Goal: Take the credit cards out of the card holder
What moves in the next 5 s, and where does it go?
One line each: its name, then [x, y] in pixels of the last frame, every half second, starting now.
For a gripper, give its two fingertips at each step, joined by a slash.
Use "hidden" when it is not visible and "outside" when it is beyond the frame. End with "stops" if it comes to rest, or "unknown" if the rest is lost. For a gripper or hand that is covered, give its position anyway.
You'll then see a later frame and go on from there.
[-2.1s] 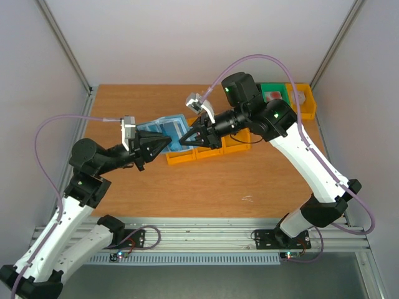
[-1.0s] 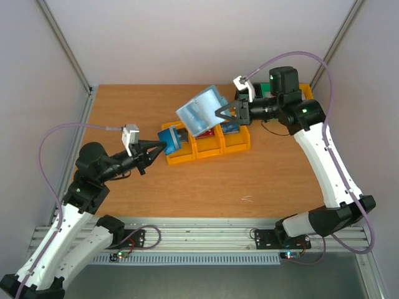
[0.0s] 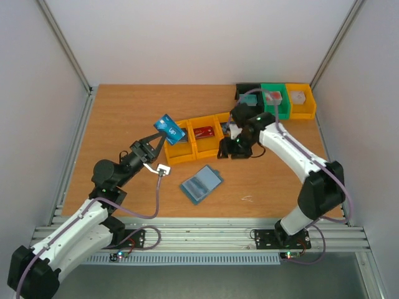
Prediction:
blue credit card with white lettering: [170, 129] [176, 133] [179, 138] [189, 160] [193, 171] [187, 150] [175, 99] [172, 82] [174, 80] hidden [228, 129]
robot's left gripper: [165, 133]/[165, 133] [173, 136]/[173, 136] [173, 137]/[173, 138] [173, 152]/[177, 174] [180, 163]/[181, 172] [183, 166]/[183, 166] [166, 102]/[166, 102] [166, 86]/[166, 86] [168, 85]/[168, 85] [166, 90]/[169, 83] [133, 133]/[149, 123]
robot's right gripper: [218, 161]/[229, 157] [181, 140]/[188, 124] [181, 139]/[181, 139] [199, 161]/[199, 161] [196, 171]/[196, 171] [193, 171]/[189, 158] [174, 114]/[171, 104] [181, 94]/[178, 88] [176, 84]/[175, 81] [181, 82]/[181, 82] [232, 118]/[232, 118]

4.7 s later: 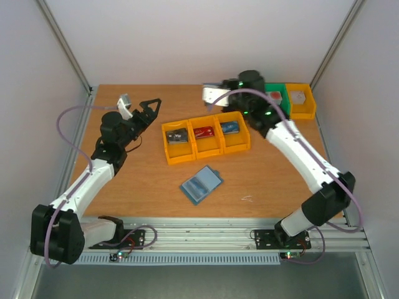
robot's left gripper: [149, 110]/[159, 100] [129, 147]/[147, 137] [127, 149]/[146, 139] [127, 149]/[145, 139] [127, 149]/[145, 139] [127, 149]/[146, 139] [127, 149]/[146, 140] [127, 150]/[146, 140] [127, 150]/[146, 140] [125, 147]/[145, 139] [126, 165]/[144, 156]
robot's right gripper: [214, 87]/[214, 87] [233, 128]/[233, 128] [231, 123]/[231, 123] [233, 123]/[229, 113] [235, 128]/[230, 114] [232, 117]/[238, 112] [232, 139]/[235, 138] [230, 134]/[232, 134] [232, 128]/[234, 128] [200, 151]/[209, 142] [192, 194]/[201, 175]

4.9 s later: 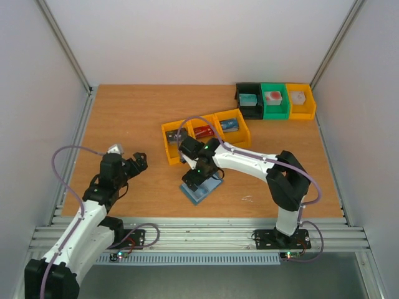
blue card holder: [201, 184] [201, 184] [202, 184] [202, 184] [203, 182] [199, 163] [183, 134] [174, 130] [173, 128] [169, 128] [166, 130]
robot's left gripper: [126, 164]/[145, 155] [126, 166]/[144, 157] [126, 165]/[144, 156] [126, 165]/[144, 156] [126, 165]/[144, 156] [144, 152]/[159, 152] [158, 137]/[167, 149] [162, 139]/[165, 145] [163, 141]/[163, 142] [161, 139]/[161, 140] [150, 139]/[151, 140]
robot's right gripper: [192, 191]/[201, 172] [191, 195]/[198, 179] [191, 180]/[201, 162] [209, 186]/[219, 174] [210, 182]/[211, 180] [204, 158]/[205, 157] [189, 135]/[189, 135] [182, 137]/[182, 136] [191, 133]/[200, 116] [165, 143]/[172, 122] [166, 137]/[175, 116]

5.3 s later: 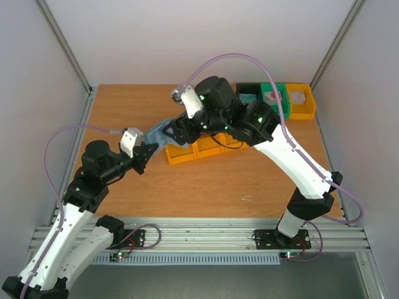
blue card holder: [168, 134] [171, 138] [174, 143] [177, 145] [180, 146] [182, 146] [176, 140] [164, 133] [161, 135] [162, 137] [169, 135]
robot's left gripper: [156, 144]/[156, 144] [161, 152]/[162, 153] [163, 152]/[163, 152] [159, 148]/[162, 154] [158, 147]/[162, 154] [165, 149]/[165, 150] [157, 142]/[157, 142] [151, 140]/[152, 140] [155, 139]/[155, 139] [157, 141]/[158, 141] [157, 142]/[157, 142]
robot's right gripper: [166, 135]/[176, 117] [190, 155]/[194, 127] [182, 143]/[182, 138] [188, 143]/[188, 142] [188, 148]/[188, 147] [188, 146]/[188, 145] [195, 134]/[199, 124] [158, 143]/[164, 129] [154, 138]/[164, 125] [160, 136]/[168, 125] [176, 130]/[186, 118]

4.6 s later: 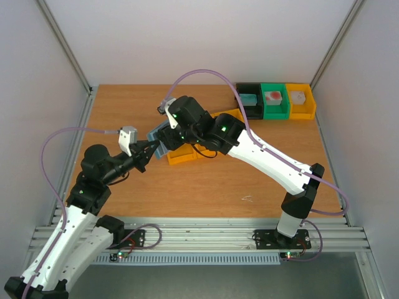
blue card holder: [163, 137] [171, 135] [177, 141] [183, 142] [182, 144] [177, 150] [172, 154] [168, 152] stops
blue credit card with grey stripe: hidden [180, 132] [186, 142] [193, 143] [192, 145] [183, 154] [178, 157] [173, 156] stops
robot's left gripper: [157, 141]/[158, 142] [157, 142]/[158, 143] [161, 149]/[161, 149] [158, 143]/[162, 148] [148, 137]/[157, 142] [172, 148]/[175, 153] [172, 155]/[174, 161] [170, 159]/[170, 159] [170, 157]/[170, 158] [168, 159]/[168, 159] [169, 161]/[169, 161]
robot's right gripper: [160, 137]/[169, 125] [179, 131]/[188, 117] [192, 149]/[198, 124] [191, 145]/[191, 144] [203, 134]/[203, 133] [180, 150]/[180, 149] [177, 156]/[177, 155] [183, 162]/[182, 149] [180, 156]/[180, 155] [183, 156]/[183, 154] [184, 157]/[184, 155]

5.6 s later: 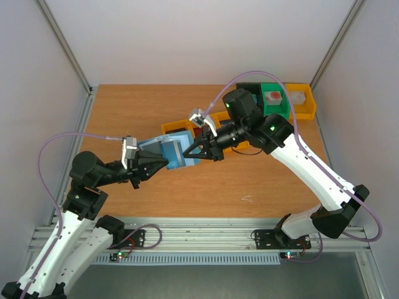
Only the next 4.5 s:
blue card holder: [169, 150] [173, 149] [173, 147] [169, 146] [168, 145] [171, 147] [171, 147] [169, 147] [172, 146] [178, 145]
robot's left gripper: [167, 158]/[167, 160] [165, 160]/[165, 160] [165, 159]/[165, 159] [167, 155]/[167, 155] [165, 154]/[165, 154] [163, 150]/[165, 156] [167, 145]/[169, 154] [168, 149]/[168, 149] [171, 150]/[171, 150] [166, 152]/[167, 156]
robot's right gripper: [185, 156]/[184, 154] [187, 155]/[186, 153] [190, 154]/[190, 152] [182, 149]/[181, 148] [182, 150]/[182, 149] [184, 152]/[183, 151] [183, 152]/[183, 151] [179, 157]/[178, 147] [171, 147]/[171, 147] [179, 144]/[179, 144]

